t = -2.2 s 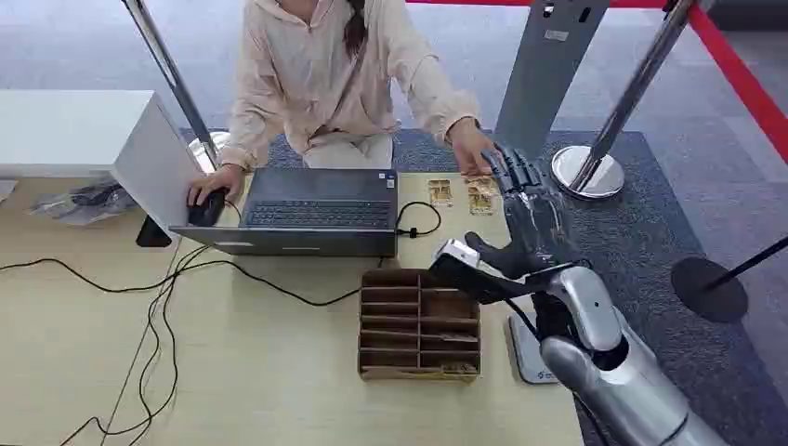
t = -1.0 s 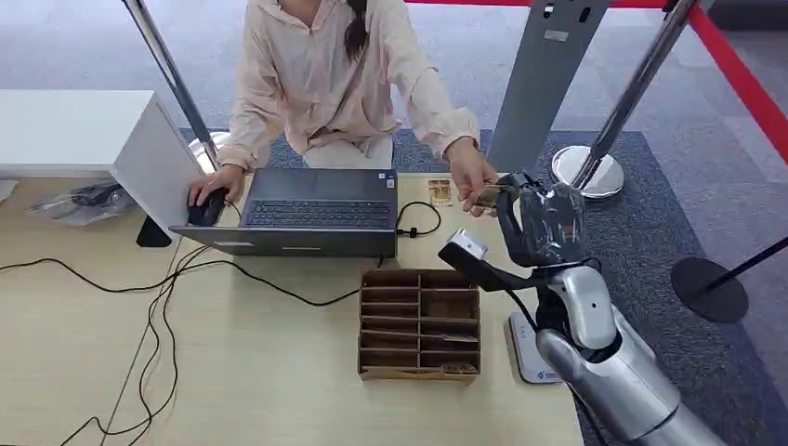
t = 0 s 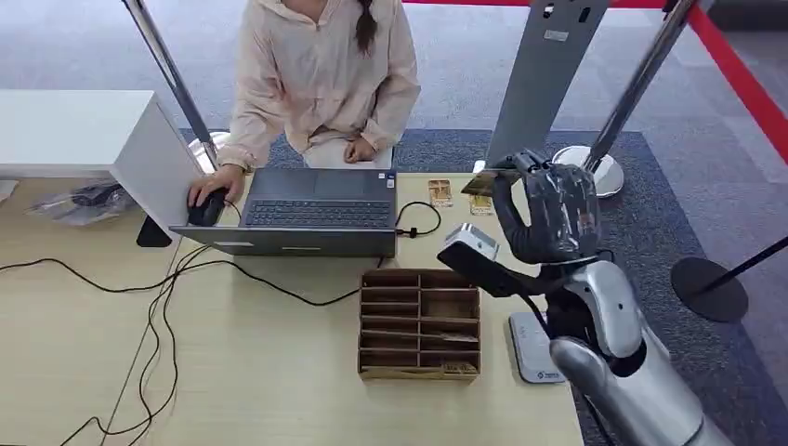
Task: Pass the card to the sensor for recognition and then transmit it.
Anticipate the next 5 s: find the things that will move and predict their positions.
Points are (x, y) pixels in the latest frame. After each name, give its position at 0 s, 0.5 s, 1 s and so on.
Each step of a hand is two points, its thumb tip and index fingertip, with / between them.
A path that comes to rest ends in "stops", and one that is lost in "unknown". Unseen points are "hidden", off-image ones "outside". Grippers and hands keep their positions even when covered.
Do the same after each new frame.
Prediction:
gold printed card: (485, 182) (480, 201) (524, 217) (553, 244) (571, 268) (577, 291) (573, 311) (564, 316) (555, 321) (553, 319) (554, 313)
robot hand: (500, 180)/(492, 169) (499, 200)/(491, 186) (540, 217)/(534, 206) (563, 246)/(560, 233) (581, 270)/(578, 258) (585, 292)/(583, 280) (577, 314)/(575, 299) (567, 319)/(565, 303) (557, 324)/(555, 308) (555, 321)/(553, 305) (559, 313)/(557, 297)
human hand on the right: (351, 150)/(346, 159) (353, 147)/(350, 154) (334, 136)/(329, 144) stops

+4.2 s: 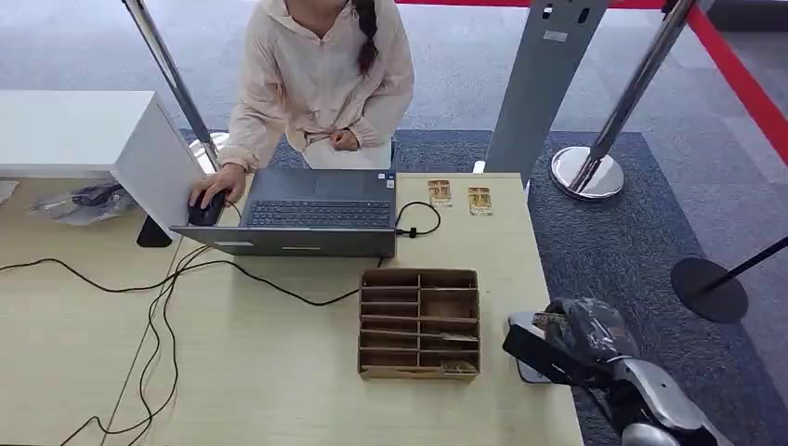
gold printed card: (552, 323) (553, 317) (555, 310) (557, 304) (559, 315) (562, 316) (565, 273) (533, 224) (484, 169) (448, 151) (439, 151)
robot hand: (553, 326)/(550, 309) (557, 318)/(554, 302) (561, 309)/(559, 294) (565, 301)/(563, 287) (564, 314)/(561, 297) (566, 315)/(563, 298) (573, 271)/(573, 258) (547, 224)/(545, 211) (500, 168)/(500, 152) (462, 151)/(461, 134) (450, 153)/(444, 135)
human hand on the right: (335, 137)/(330, 145) (335, 137)/(330, 145) (335, 137)/(330, 145) (335, 137)/(330, 145) (335, 137)/(330, 145) (335, 137)/(330, 146) (335, 138)/(330, 147) (336, 136)/(332, 144) (344, 124)/(339, 132) (402, 129)/(397, 151) (422, 144)/(414, 161)

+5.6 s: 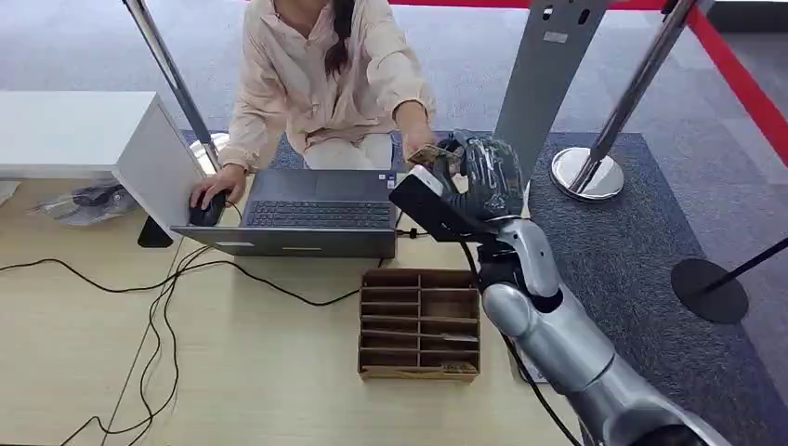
gold printed card: (431, 156) (416, 175) (427, 171) (450, 191) (459, 199) stops
robot hand: (441, 163)/(442, 144) (435, 200)/(454, 99) (467, 241)/(501, 147) (475, 258)/(500, 169) (470, 266)/(490, 180) (465, 255)/(467, 215) (453, 269)/(456, 217) (441, 288)/(451, 208) (435, 291)/(446, 214) (431, 293)/(443, 219) (430, 292)/(439, 232)
human hand on the right: (426, 150)/(416, 163) (420, 169)/(430, 174) (431, 165)/(436, 170) (451, 174)/(461, 179) (441, 180)/(452, 185) (370, 154)/(371, 161) (331, 137)/(326, 145) stops

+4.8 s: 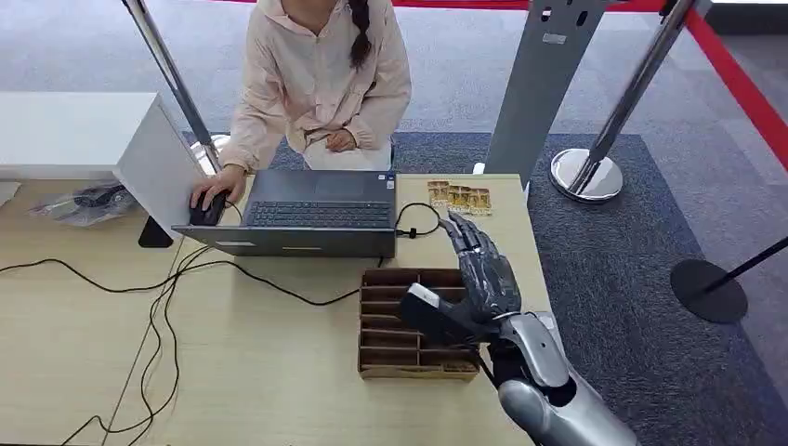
robot hand: (428, 293)/(441, 222) (432, 290)/(437, 247) (433, 289)/(436, 260) (429, 299)/(442, 233) (437, 309)/(448, 242) (436, 308)/(447, 241) (434, 299)/(444, 236) (432, 294)/(439, 237) (430, 294)/(434, 243) (427, 295)/(430, 248) (425, 297)/(428, 252)

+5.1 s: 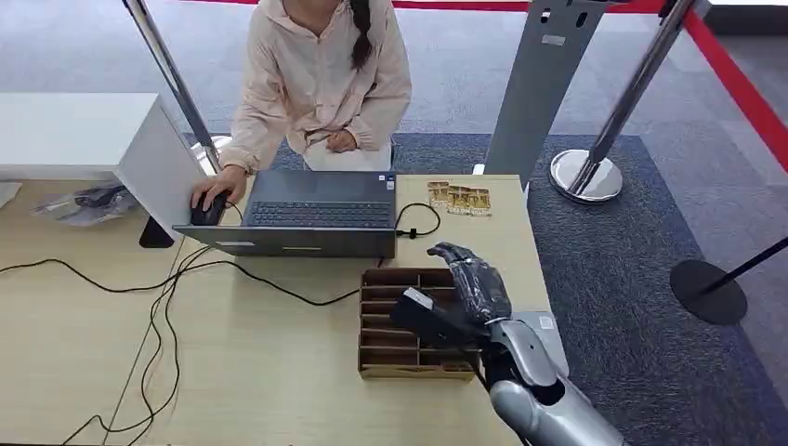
brown wooden card organizer: (419, 324) (419, 324) (419, 324) (416, 336) (416, 341) (413, 336) stops
robot hand: (425, 297)/(427, 253) (423, 300)/(426, 257) (424, 299)/(426, 261) (432, 293)/(428, 285) (433, 296)/(431, 287) (430, 288)/(430, 268) (432, 286)/(432, 256) (438, 294)/(444, 227) (444, 305)/(446, 232) (454, 308)/(447, 239) (462, 308)/(448, 245)

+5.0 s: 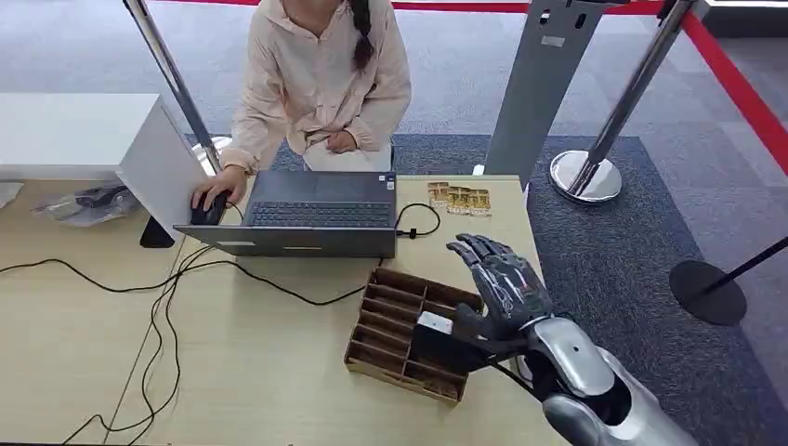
brown wooden card organizer: (412, 335) (412, 335) (412, 335) (412, 335) (412, 335) (415, 340) (419, 347) (421, 351) (419, 348) stops
gold printed card: hidden hidden hidden hidden hidden hidden hidden (452, 310) (445, 293) (439, 275) (437, 271)
robot hand: (462, 308)/(448, 245) (446, 338)/(433, 267) (441, 346)/(430, 277) (440, 344)/(431, 274) (440, 342)/(433, 272) (442, 333)/(437, 282) (445, 323)/(441, 295) (448, 313)/(443, 301) (447, 296)/(442, 283) (449, 278)/(441, 268) (448, 274)/(440, 265)

